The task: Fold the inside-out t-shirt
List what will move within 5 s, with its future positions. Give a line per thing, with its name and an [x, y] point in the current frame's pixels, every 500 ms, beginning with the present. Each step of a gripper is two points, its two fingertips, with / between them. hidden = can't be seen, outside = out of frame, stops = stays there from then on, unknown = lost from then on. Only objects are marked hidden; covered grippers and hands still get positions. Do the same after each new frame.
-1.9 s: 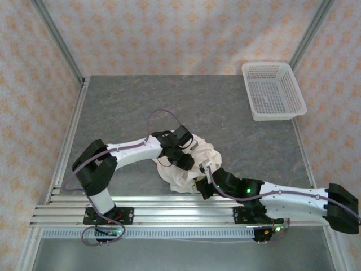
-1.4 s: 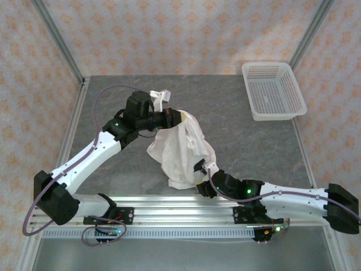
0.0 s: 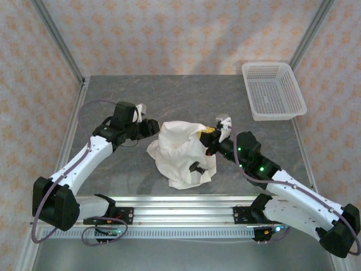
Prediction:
robot's left gripper: [154, 129]/[159, 127] [169, 137]/[178, 144] [180, 136]/[184, 139] [176, 124]/[176, 124] [179, 127]/[179, 127] [186, 155]/[193, 161] [191, 156]/[193, 158] [192, 145]/[192, 145] [192, 137]/[192, 137] [169, 122]/[173, 121] [164, 128]/[170, 128]
robot's right gripper: [199, 130]/[199, 130] [196, 133]/[196, 133] [194, 133]/[194, 133] [205, 138]/[205, 138] [202, 149]/[210, 144] [219, 144]/[227, 142] [224, 145]/[233, 145] [209, 152]/[216, 149] [187, 154]/[194, 152] [190, 147]/[190, 147] [193, 142]/[193, 142]

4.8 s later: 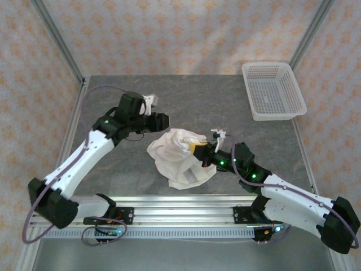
robot's left gripper: [163, 122]/[169, 122] [174, 141]/[180, 139] [182, 137]/[188, 135] [182, 133]/[182, 133] [181, 128]/[181, 128] [181, 128]/[181, 128] [167, 121]/[171, 120] [153, 137]/[161, 137] [161, 139]/[168, 140] [173, 134]/[173, 134] [167, 124]/[167, 124]
robot's right gripper: [191, 145]/[191, 145] [194, 143]/[194, 143] [193, 144]/[193, 144] [200, 143]/[201, 143] [197, 152]/[205, 147] [190, 135]/[190, 135] [178, 142]/[178, 142] [181, 134]/[181, 134] [180, 136]/[180, 136] [180, 135]/[180, 135] [197, 140]/[205, 137]

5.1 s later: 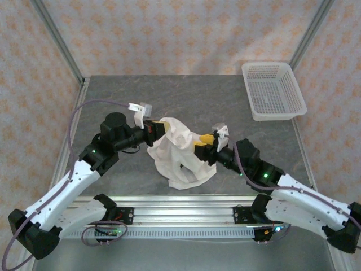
white t-shirt: [180, 154] [180, 156] [181, 157] [181, 157] [182, 158] [182, 156] [180, 154] [176, 154] [162, 156] [158, 157] [159, 157]
robot's left gripper: [168, 124]/[168, 124] [170, 126]/[170, 126] [171, 128]/[171, 128] [171, 129]/[171, 129] [171, 129]/[171, 129] [170, 130]/[170, 130] [156, 125]/[156, 125] [119, 130]/[119, 130] [116, 137]/[132, 131] [166, 152]/[180, 151] [170, 132]/[170, 132]
robot's right gripper: [194, 142]/[200, 138] [178, 136]/[185, 131] [172, 138]/[175, 135] [178, 132]/[184, 126] [171, 135]/[176, 131] [177, 128]/[178, 128] [196, 117]/[196, 117] [189, 121]/[189, 121] [206, 130]/[212, 131] [210, 136]/[217, 137] [201, 143]/[209, 141]

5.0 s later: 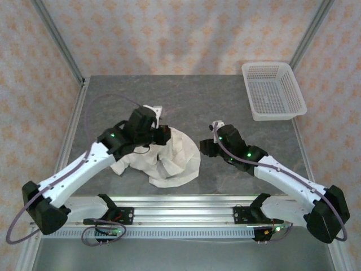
white t-shirt: [159, 157] [161, 157] [161, 157] [163, 157] [166, 157] [169, 156] [181, 159] [187, 160] stops
robot's left gripper: [170, 133]/[170, 133] [157, 134]/[157, 134] [136, 127]/[136, 127] [137, 128]/[137, 128] [139, 131]/[139, 131] [145, 125]/[146, 124] [145, 133]/[152, 133] [171, 136]/[179, 137] [184, 132]/[184, 132] [186, 136]/[186, 136] [181, 138]/[181, 138]
robot's right gripper: [202, 143]/[209, 141] [172, 151]/[177, 142] [174, 137]/[174, 137] [185, 131]/[186, 130] [163, 161]/[170, 150] [172, 135]/[172, 135] [177, 123]/[178, 123] [178, 125]/[178, 125] [198, 122]/[200, 122] [200, 143]/[206, 137] [192, 141]/[192, 141]

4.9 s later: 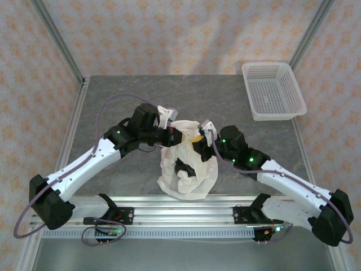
robot's left gripper: [184, 137]/[184, 137] [164, 133]/[169, 134] [177, 139]/[183, 141] [189, 136]/[192, 136] [187, 141]/[187, 141] [182, 141]/[182, 141] [156, 144]/[160, 144] [170, 139]/[182, 148] [187, 135]/[187, 135] [191, 133]/[191, 133] [192, 134]/[192, 134]
robot's right gripper: [192, 141]/[192, 141] [197, 134]/[197, 134] [196, 126]/[196, 126] [192, 128]/[192, 128] [201, 136]/[213, 130] [195, 136]/[195, 136] [208, 131]/[208, 131] [205, 129]/[205, 129] [207, 129]/[207, 129] [212, 133]/[218, 130] [194, 147]/[202, 143]

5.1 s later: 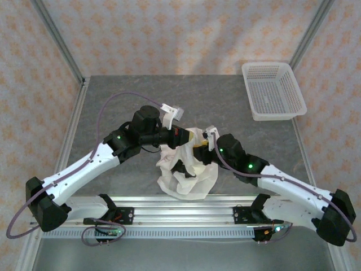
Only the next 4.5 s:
robot's left gripper: [192, 134]/[192, 134] [168, 137]/[173, 138] [159, 131]/[169, 137] [180, 141]/[185, 146] [182, 134]/[182, 134] [184, 128]/[184, 128] [183, 129]/[183, 129] [170, 130]/[178, 133] [175, 140]/[180, 142] [182, 132]/[182, 132]
robot's right gripper: [193, 147]/[197, 145] [190, 141]/[190, 141] [192, 137]/[192, 137] [191, 137]/[191, 137] [196, 138]/[196, 138] [199, 152]/[207, 144] [193, 140]/[193, 139] [190, 145]/[190, 145] [191, 141]/[191, 141] [199, 146]/[206, 141]

